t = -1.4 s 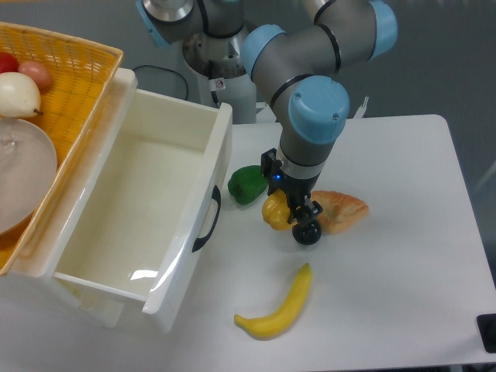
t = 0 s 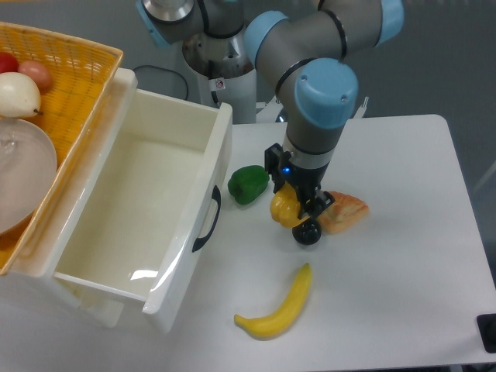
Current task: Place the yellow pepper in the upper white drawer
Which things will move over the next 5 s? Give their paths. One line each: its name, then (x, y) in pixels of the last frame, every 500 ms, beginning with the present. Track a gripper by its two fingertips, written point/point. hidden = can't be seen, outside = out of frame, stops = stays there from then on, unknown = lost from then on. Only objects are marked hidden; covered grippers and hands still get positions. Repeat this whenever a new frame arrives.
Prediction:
yellow pepper: (288, 205) (276, 191) (264, 176) (243, 159) (210, 146) (185, 146) (175, 153) (176, 175) (181, 197) stops
gripper: (298, 212)/(281, 195) (311, 195)/(290, 180) (284, 185)/(259, 172) (258, 168)/(231, 156) (217, 155)/(191, 141) (194, 154)/(167, 139) (185, 164)/(157, 147) (195, 168)/(148, 139) (197, 167)/(151, 137) (238, 184)/(190, 159) unknown

